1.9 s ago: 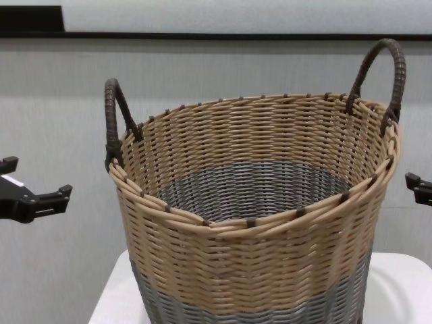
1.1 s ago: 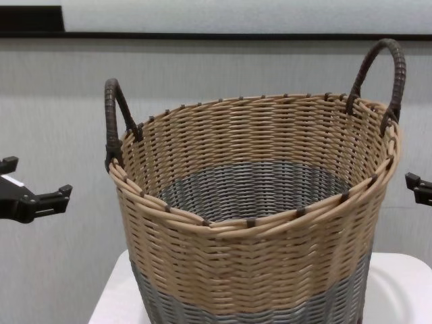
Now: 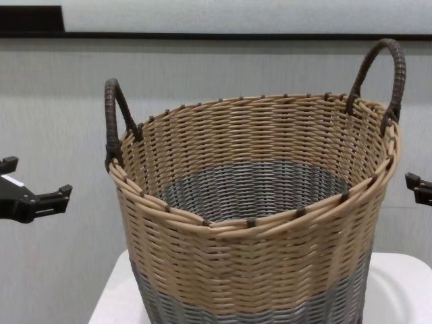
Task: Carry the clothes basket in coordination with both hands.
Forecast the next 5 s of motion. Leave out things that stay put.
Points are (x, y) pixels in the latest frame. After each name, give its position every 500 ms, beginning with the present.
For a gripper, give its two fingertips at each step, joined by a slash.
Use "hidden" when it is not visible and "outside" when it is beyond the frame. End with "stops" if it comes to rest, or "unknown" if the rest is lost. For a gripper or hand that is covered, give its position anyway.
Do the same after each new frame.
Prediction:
robot's left gripper: (12, 146)/(63, 175) outside/(43, 171) (4, 112)/(50, 151) (22, 91)/(69, 127) (38, 77)/(85, 110) (62, 70)/(108, 101) (78, 75)/(124, 97) (82, 90)/(127, 105) (83, 96)/(127, 111) (76, 91)/(121, 105) (70, 87)/(115, 101)
robot's right gripper: (408, 179)/outside (424, 165)/outside outside (430, 111)/outside (414, 87)/outside (403, 80)/outside (394, 75)/outside (385, 75)/outside (378, 81)/(428, 67) (370, 83)/(419, 69) (359, 85)/(406, 73)

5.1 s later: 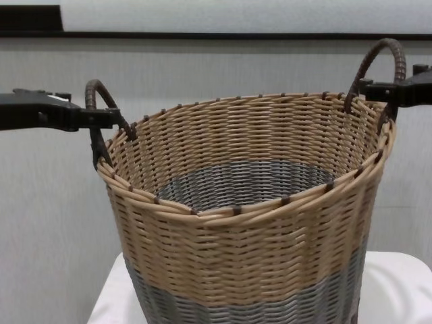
woven clothes basket: (245, 213) (243, 214) (243, 214) (243, 214) (243, 214) (242, 212) (241, 211) (240, 210) (240, 209) (240, 209) (236, 196)
robot's left gripper: (70, 87)/(115, 101) (71, 85)/(116, 93) (72, 86)/(117, 92) (73, 87)/(117, 95) (73, 87)/(117, 96) (78, 88)/(113, 95) (85, 90)/(106, 94) (88, 91)/(101, 93) (89, 91)/(99, 93) (88, 87)/(98, 90) (87, 66)/(97, 68)
robot's right gripper: (357, 86)/(405, 73) (346, 94)/(393, 83) (344, 99)/(389, 87) (344, 98)/(390, 87) (344, 98)/(390, 86) (346, 97)/(387, 87) (352, 95)/(380, 88) (362, 93)/(374, 90) (368, 93)/(371, 92) (369, 90)/(371, 90) (369, 82)/(371, 81)

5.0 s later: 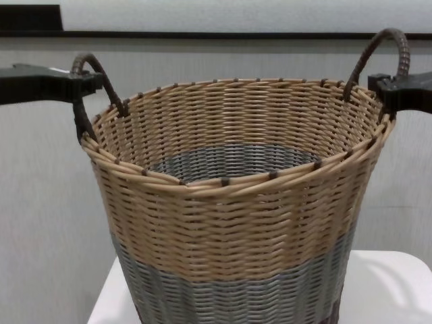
woven clothes basket: (236, 194) (234, 187) (233, 180) stops
robot's left gripper: (87, 63)/(97, 65) (86, 36)/(96, 39) (86, 29)/(97, 31) stops
robot's right gripper: (369, 81)/(371, 80) (371, 71)/(373, 70) (372, 66)/(375, 66) stops

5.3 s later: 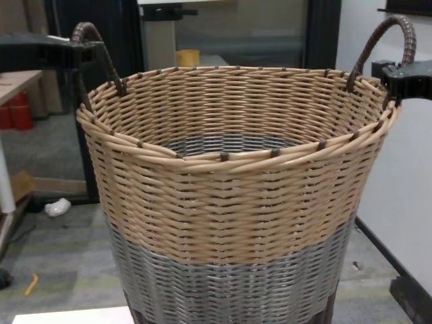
woven clothes basket: (232, 179) (232, 186) (212, 215) (202, 241) (200, 249) stops
robot's left gripper: (86, 32)/(96, 34) (81, 47)/(91, 50) (71, 74)/(81, 77) (65, 100)/(75, 103) (64, 117)/(74, 120) (64, 121)/(73, 123) (65, 119)/(74, 121) stops
robot's right gripper: (372, 67)/(374, 67) (364, 80)/(367, 79) (342, 114)/(344, 113) (327, 140)/(329, 139) (323, 152)/(325, 151) stops

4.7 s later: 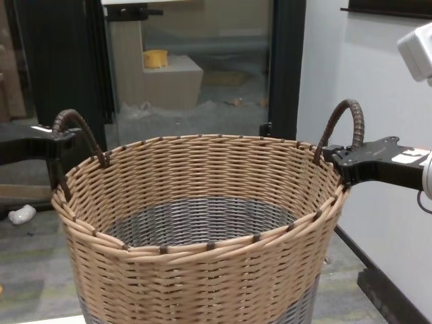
woven clothes basket: (199, 250) (200, 250) (199, 249) (200, 249) (200, 250) (197, 256) (194, 260) (205, 262) (207, 268) stops
robot's left gripper: (65, 117)/(75, 120) (65, 117)/(75, 120) (65, 117)/(75, 120) (65, 117)/(75, 120) (64, 117)/(76, 120) (60, 115)/(83, 121) (46, 111)/(84, 121) (25, 96)/(75, 103) (18, 64)/(72, 74) (9, 5)/(67, 23) outside
robot's right gripper: (324, 153)/(326, 152) (324, 153)/(326, 152) (323, 153)/(326, 152) (324, 153)/(326, 152) (321, 154)/(326, 151) (314, 156)/(329, 148) (312, 158)/(341, 144) (328, 146)/(368, 129) (337, 122)/(381, 107) (366, 66)/(413, 59) (396, 29)/outside

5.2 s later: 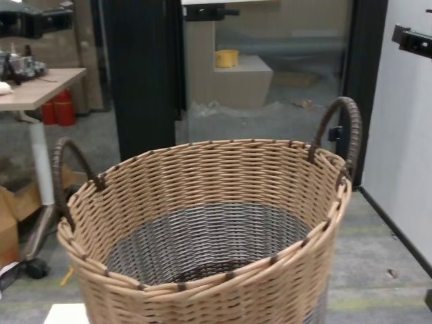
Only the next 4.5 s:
woven clothes basket: (205, 269) (109, 282) (18, 300) hidden hidden hidden hidden hidden hidden hidden

